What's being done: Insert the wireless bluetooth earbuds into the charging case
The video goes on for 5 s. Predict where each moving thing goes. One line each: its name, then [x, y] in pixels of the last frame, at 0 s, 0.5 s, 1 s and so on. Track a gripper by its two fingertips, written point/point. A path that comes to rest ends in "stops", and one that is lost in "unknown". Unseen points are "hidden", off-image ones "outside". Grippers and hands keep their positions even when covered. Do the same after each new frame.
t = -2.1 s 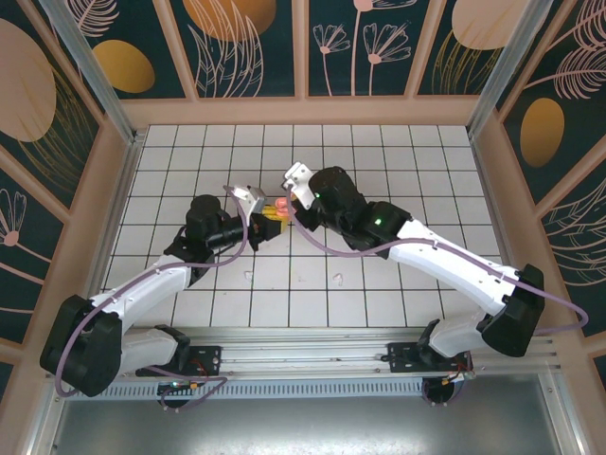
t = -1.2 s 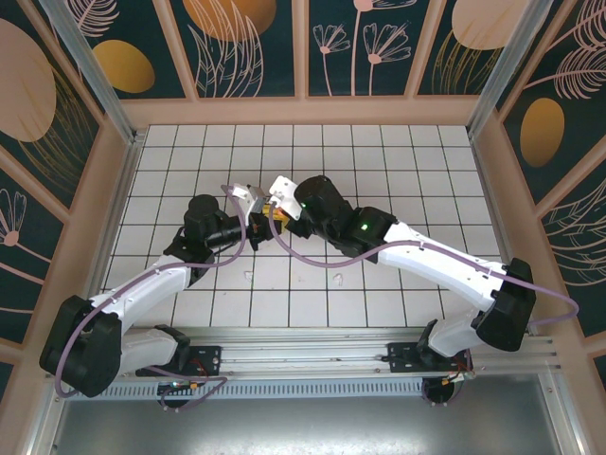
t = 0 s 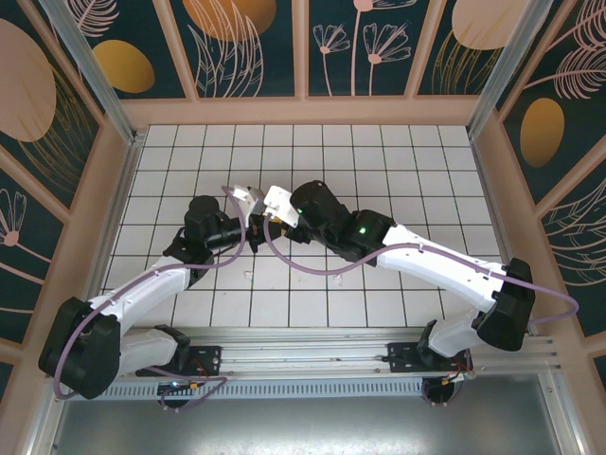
robot's right gripper: [284, 215]/[291, 202] [281, 215]/[289, 199] [296, 193]/[308, 179] [302, 182]/[312, 174] [291, 199]/[297, 194] [287, 202]/[294, 197] [286, 204]/[292, 199] [284, 207]/[288, 203] [282, 209]/[286, 204] [283, 209]/[286, 204] [285, 213]/[291, 199]

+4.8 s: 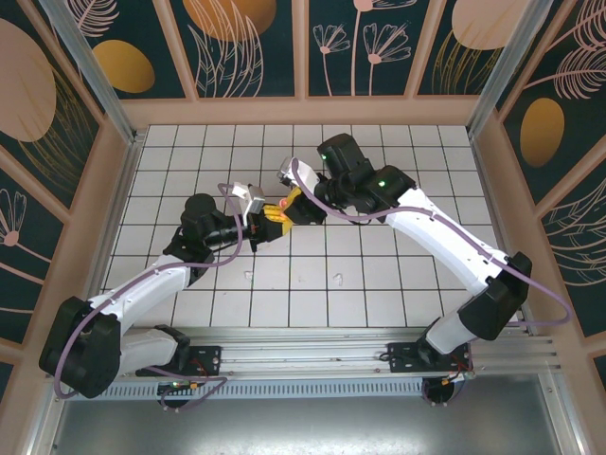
pink charging case: [292, 209] [292, 209] [293, 209] [294, 210] [294, 210] [295, 209] [298, 198] [330, 195] [341, 195] [349, 195] hidden
robot's left gripper: [290, 216]/[292, 219] [290, 216]/[292, 220] [290, 216]/[292, 220] [290, 215]/[292, 218] [291, 212]/[293, 216] [292, 212]/[294, 215] [294, 202]/[297, 204] [326, 199]/[329, 199] [351, 199]/[355, 199] [334, 197]/[349, 199] [280, 189]/[304, 192]
robot's right gripper: [285, 211]/[289, 203] [285, 210]/[292, 195] [304, 172]/[316, 164] [296, 189]/[306, 188] [285, 203]/[294, 202] [292, 194]/[301, 190] [335, 169]/[353, 165] [368, 198]/[387, 204] [379, 205]/[397, 212] [379, 207]/[397, 215] [338, 205]/[362, 211]

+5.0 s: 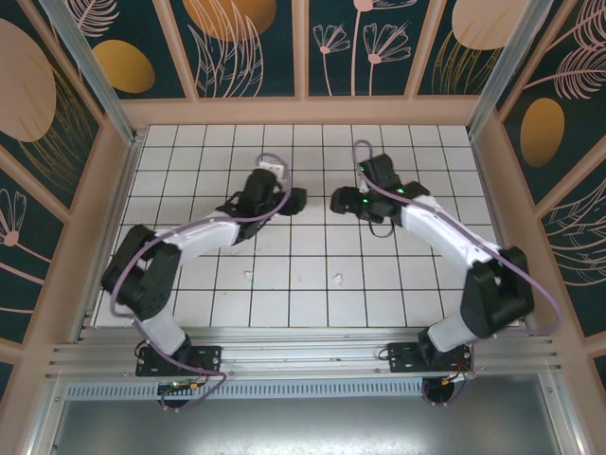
white charging case: hidden [272, 210] [272, 210] [272, 210] hidden hidden hidden [290, 176] [292, 172] [295, 168] [296, 163]
robot's left gripper: [278, 190]/[302, 192] [215, 235]/[241, 229] [212, 233]/[239, 225] [212, 234]/[239, 226] [215, 232]/[241, 226] [235, 217]/[254, 219] [265, 187]/[278, 199] [286, 176]/[296, 185] [296, 169]/[301, 174] stops
robot's right gripper: [337, 205]/[361, 211] [262, 197]/[288, 196] [266, 203]/[292, 201] [261, 211]/[287, 208] [266, 214]/[285, 211] [273, 192]/[291, 193] [281, 174]/[299, 179] [289, 167]/[306, 173] [289, 167]/[306, 174] [290, 165]/[307, 173] [304, 160]/[325, 168]

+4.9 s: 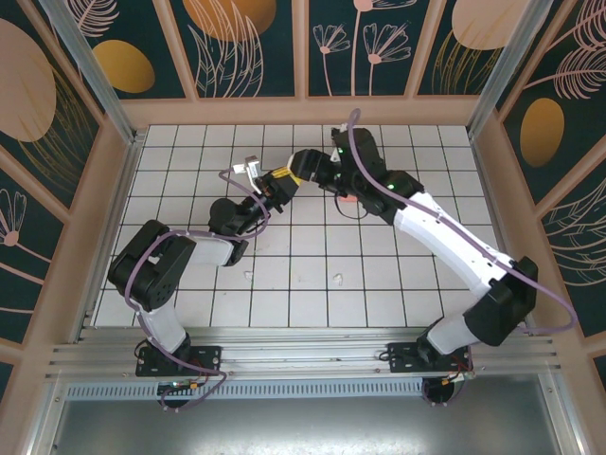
white charging case: [296, 164] [294, 161] [292, 157] [291, 157] [291, 158] [295, 168] [294, 178] [294, 179] [294, 183] [294, 190] [291, 191]
robot's left gripper: [298, 168]/[300, 170] [291, 160]/[292, 162] [292, 159]/[292, 160] [290, 158]/[290, 158] [291, 162]/[291, 167] [274, 167]/[284, 185] [284, 173]/[291, 189] [291, 178]/[292, 185] [291, 182]/[293, 186] [291, 188]/[293, 192] [288, 189]/[290, 194]
robot's right gripper: [296, 163]/[318, 172] [322, 157]/[333, 163] [306, 159]/[312, 162] [294, 161]/[298, 163] [297, 167]/[299, 166] [303, 175]/[305, 172] [303, 185]/[303, 182] [302, 186]/[303, 183] [298, 179]/[303, 170] [298, 177]/[305, 166] [295, 188]/[302, 177]

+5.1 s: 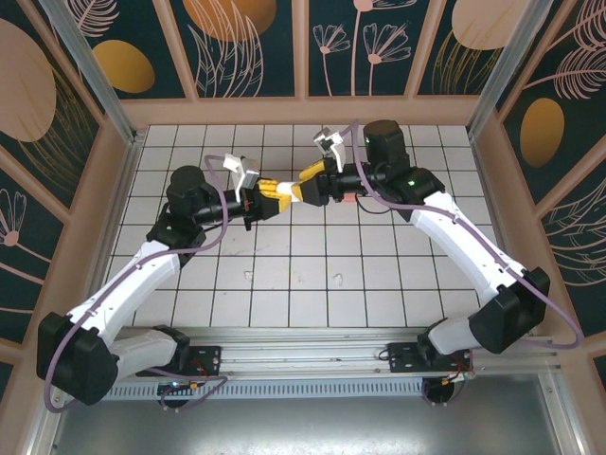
white charging case: [291, 191] [288, 198] [284, 197] [281, 201] [275, 208] [273, 209] [273, 209] [273, 209] [274, 209] [275, 208] [281, 203]
robot's left gripper: [287, 191]/[289, 195] [285, 200]/[287, 205] [282, 197]/[284, 202] [279, 203]/[282, 207] [272, 212]/[275, 216] [270, 212]/[273, 217] [270, 213]/[273, 217] [270, 213]/[273, 217] [270, 213]/[273, 217] [272, 211]/[275, 215] [276, 206]/[279, 210]
robot's right gripper: [294, 189]/[301, 178] [293, 178]/[304, 170] [319, 168]/[335, 164] [336, 257]/[352, 259] [327, 275]/[343, 271] [329, 276]/[344, 272] [331, 278]/[343, 274] [332, 279]/[343, 276] [334, 275]/[341, 272] [335, 234]/[343, 232] [329, 195]/[337, 193]

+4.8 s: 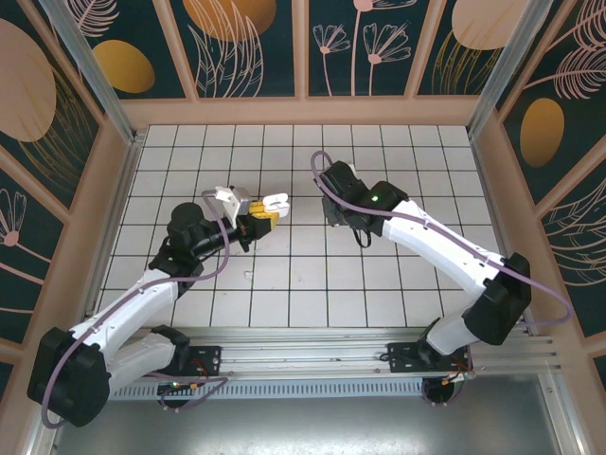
white charging case: [276, 206] [287, 198] [295, 193] [298, 193] [299, 194] [299, 195] [299, 195] [299, 194] [298, 193] [294, 192] [279, 191]
white earbud: hidden hidden hidden hidden hidden hidden hidden hidden hidden [299, 193] [285, 191]
robot's left gripper: [273, 208]/[276, 212] [288, 204]/[290, 207] [293, 196]/[296, 200] [296, 196]/[298, 199] [296, 196]/[299, 199] [296, 198]/[299, 201] [297, 198]/[299, 201] [297, 197]/[300, 201] [297, 196]/[299, 200] [295, 196]/[298, 200] [271, 195]/[274, 200]
robot's right gripper: [337, 207]/[345, 205] [323, 181]/[332, 179] [311, 181]/[319, 179] [306, 182]/[314, 180] [304, 184]/[312, 182] [303, 189]/[312, 186] [299, 191]/[311, 188] [298, 191]/[315, 188] [298, 187]/[317, 184] [316, 181]/[331, 180] [321, 200]/[333, 203]

